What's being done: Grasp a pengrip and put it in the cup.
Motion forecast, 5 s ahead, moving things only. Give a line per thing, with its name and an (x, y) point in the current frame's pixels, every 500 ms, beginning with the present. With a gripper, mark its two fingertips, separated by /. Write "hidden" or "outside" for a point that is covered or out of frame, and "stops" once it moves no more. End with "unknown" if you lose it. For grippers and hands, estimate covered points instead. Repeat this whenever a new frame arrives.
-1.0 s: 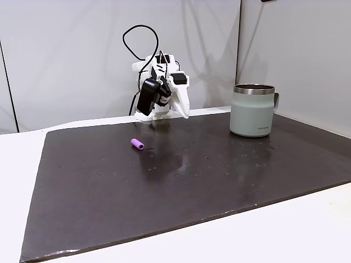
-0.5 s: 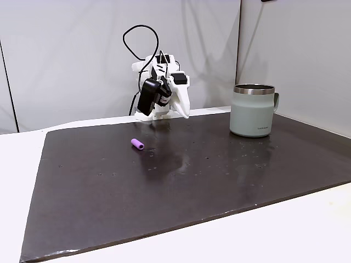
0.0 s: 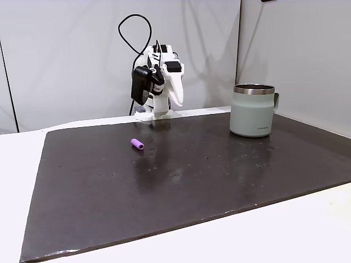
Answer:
purple pen grip: (137, 144) (137, 144) (137, 144) (137, 144) (137, 144) (138, 140) (165, 112) (216, 76) (243, 70) (250, 66) hidden
white robot gripper: (182, 105)/(180, 106) (161, 111)/(160, 111) (146, 129)/(148, 127) (132, 134)/(142, 131) (127, 144)/(139, 138) (133, 144)/(141, 139) (164, 114)/(166, 110) (217, 77)/(214, 76) (245, 69)/(240, 71) (260, 60)/(248, 70) (270, 51)/(250, 71)

